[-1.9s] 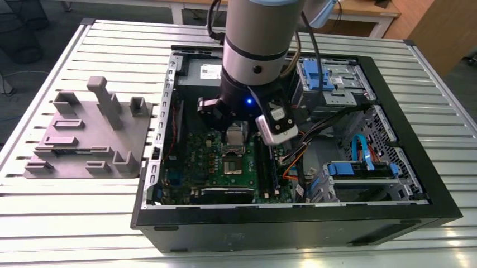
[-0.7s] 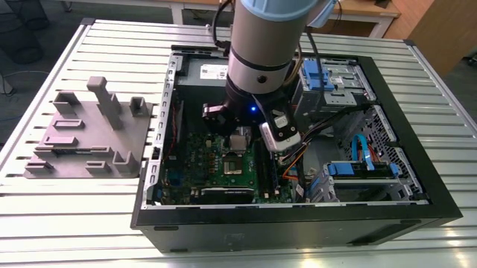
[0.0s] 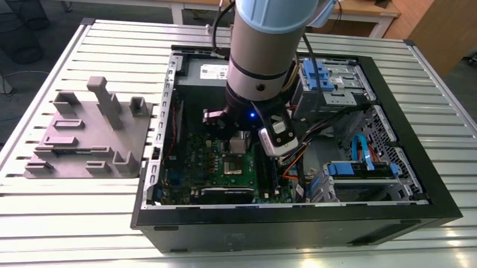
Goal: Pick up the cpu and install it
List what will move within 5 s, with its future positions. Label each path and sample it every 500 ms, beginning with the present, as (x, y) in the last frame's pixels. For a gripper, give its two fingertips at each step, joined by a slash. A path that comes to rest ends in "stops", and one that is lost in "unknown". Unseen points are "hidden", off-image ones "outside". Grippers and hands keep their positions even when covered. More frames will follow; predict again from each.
silver square CPU: (237, 146) (237, 147) (237, 148) (237, 148) (237, 150) (237, 153) (237, 154) stops
gripper: (250, 149)/(231, 148) (249, 150)/(231, 150) (249, 150)/(231, 150) (249, 150)/(231, 150) (249, 152)/(230, 152) (249, 155)/(231, 155) (249, 158)/(230, 158) stops

